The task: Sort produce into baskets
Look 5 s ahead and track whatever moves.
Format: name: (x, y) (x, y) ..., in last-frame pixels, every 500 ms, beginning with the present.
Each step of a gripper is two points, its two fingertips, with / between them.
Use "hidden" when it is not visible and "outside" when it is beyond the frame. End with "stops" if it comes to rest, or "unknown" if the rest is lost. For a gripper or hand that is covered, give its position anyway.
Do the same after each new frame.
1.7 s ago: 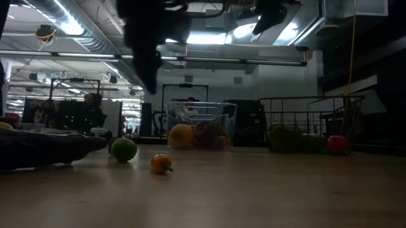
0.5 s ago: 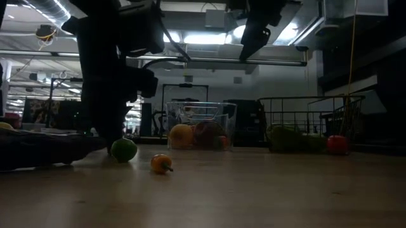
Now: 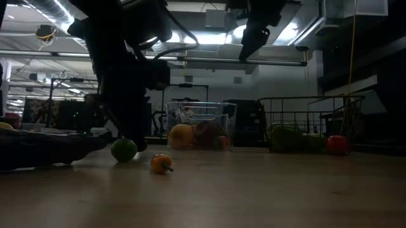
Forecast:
small green vegetable: (134, 143) (196, 83) hidden hidden hidden hidden hidden hidden hidden (287, 77) (295, 96)
robot's left gripper: (139, 149)/(141, 149) (207, 96)/(211, 88) (211, 31)/(214, 21) (213, 6)/outside (213, 5)/outside (213, 5)/outside (214, 2)/outside (209, 20)/outside (197, 43)/(200, 25) (183, 55)/(183, 38) (175, 55)/(169, 36)
robot's right gripper: (243, 44)/(241, 60) (231, 36)/(228, 52) (215, 15)/(207, 21) (210, 3)/(206, 2) outside outside outside (216, 13)/(214, 11) (271, 62)/(267, 59) (283, 77)/(280, 76) (284, 79)/(283, 80)

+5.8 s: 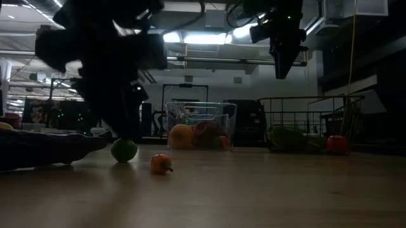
round green sprout: (124, 150) (123, 149) (137, 140) (197, 94) (233, 41) (248, 18) (253, 8) hidden hidden hidden hidden
robot's left gripper: (137, 143)/(126, 140) (129, 154)/(122, 154) (135, 149)/(131, 148) (210, 88)/(211, 84) (243, 32)/(244, 27) (251, 12)/(251, 8) (244, 1)/(245, 1) outside outside (239, 5)/(241, 9) (237, 8)/(240, 10)
robot's right gripper: (281, 79)/(278, 79) (269, 77)/(268, 78) (252, 64)/(250, 73) (250, 40)/(240, 56) (258, 20)/(238, 37) (260, 12)/(240, 33) outside/(230, 22) outside/(224, 12) outside/(228, 7) outside/(227, 13) (259, 47)/(253, 51)

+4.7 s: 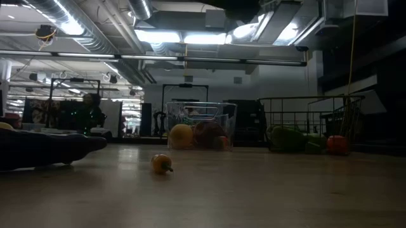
round green sprout: hidden hidden (285, 82) (303, 111) (322, 139) (325, 145) stops
long dark eggplant: (43, 149) (43, 149) (43, 149) (43, 149) (43, 149) (48, 145) (54, 140) (95, 120) (161, 90) (226, 61) (233, 52)
robot's left gripper: (239, 6)/(240, 9) (235, 12)/(237, 14) (200, 53)/(198, 50) (102, 80)/(89, 66) outside outside outside (98, 119)/(91, 110) (198, 77)/(202, 79) (221, 66)/(227, 69) (236, 48)/(242, 51)
robot's right gripper: (237, 1)/(229, 15) (274, 65)/(269, 64) (280, 76)/(278, 76) (288, 80)/(286, 80) (288, 80)/(285, 81) (288, 79)/(285, 81) (284, 79)/(282, 81) (262, 59)/(260, 73) (258, 33)/(255, 57) (249, 30)/(249, 55) (252, 28)/(250, 51)

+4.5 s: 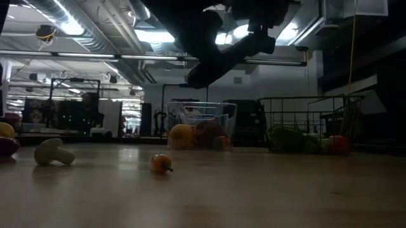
small green vegetable: (312, 146) (312, 146) (312, 146) (313, 146) (316, 146) (318, 146) (320, 146) stops
round green sprout: (325, 145) (325, 145) (325, 145) (326, 145) (329, 145) (331, 145) stops
long dark eggplant: (226, 61) (233, 52) (236, 48) (247, 58) (279, 81) (290, 98) (301, 115) (309, 128) (311, 130) stops
black wire basket: (311, 124) (311, 124) (311, 124) (311, 124) (314, 124) (316, 124) stops
robot's left gripper: (221, 66)/(227, 69) (236, 48)/(242, 51) (235, 50)/(241, 53) (231, 56)/(242, 57) (225, 44)/(235, 45) (188, 39)/(190, 36) (68, 61)/(48, 41) outside outside outside outside
robot's right gripper: (249, 30)/(249, 55) (252, 28)/(250, 51) (249, 42)/(249, 49) (258, 62)/(259, 65) (287, 80)/(288, 80) (295, 81)/(296, 79) (302, 82)/(302, 81) (300, 83)/(301, 80) stops

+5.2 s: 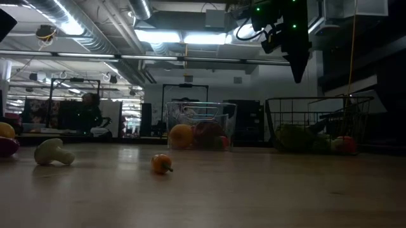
dark round vegetable: hidden hidden hidden hidden hidden (280, 66) (285, 73) (289, 82) (287, 100) (284, 119) (284, 122)
robot's left gripper: outside outside outside (156, 90)/(171, 74) (263, 55)/(274, 40) (276, 71)/(287, 60) (281, 77)/(293, 67) (282, 80)/(294, 72) (279, 88)/(296, 76) (276, 79)/(294, 67) (221, 72)/(226, 60)
robot's right gripper: (297, 83)/(299, 81) (297, 83)/(299, 81) (293, 83)/(295, 82) (293, 83)/(295, 82) (292, 79)/(294, 78) (274, 50)/(279, 51) stops

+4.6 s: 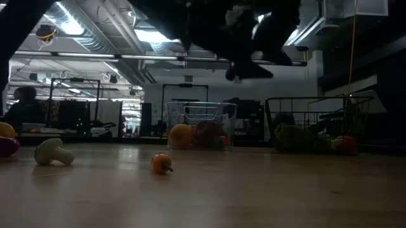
white mushroom: (53, 153) (53, 153) (53, 153) (53, 153) (53, 153) (55, 153) (61, 151) (81, 142) (173, 103) (199, 90) (220, 78)
robot's left gripper: (274, 74)/(292, 62) (195, 74)/(194, 62) (85, 97)/(53, 85) (60, 143)/(26, 146) (66, 146)/(47, 151) (65, 147)/(49, 150) (54, 164)/(35, 171) (76, 152)/(70, 154) (168, 110)/(169, 110) (210, 91)/(213, 89) (217, 85)/(222, 82)
robot's right gripper: (274, 49)/(278, 50) (273, 49)/(278, 50) (259, 36)/(264, 45) (249, 16)/(251, 30) (250, 8)/(250, 22) (251, 10)/(248, 22) (233, 56)/(230, 65) (218, 65)/(218, 75) (216, 58)/(215, 71) (217, 62)/(217, 74) (223, 73)/(224, 83)

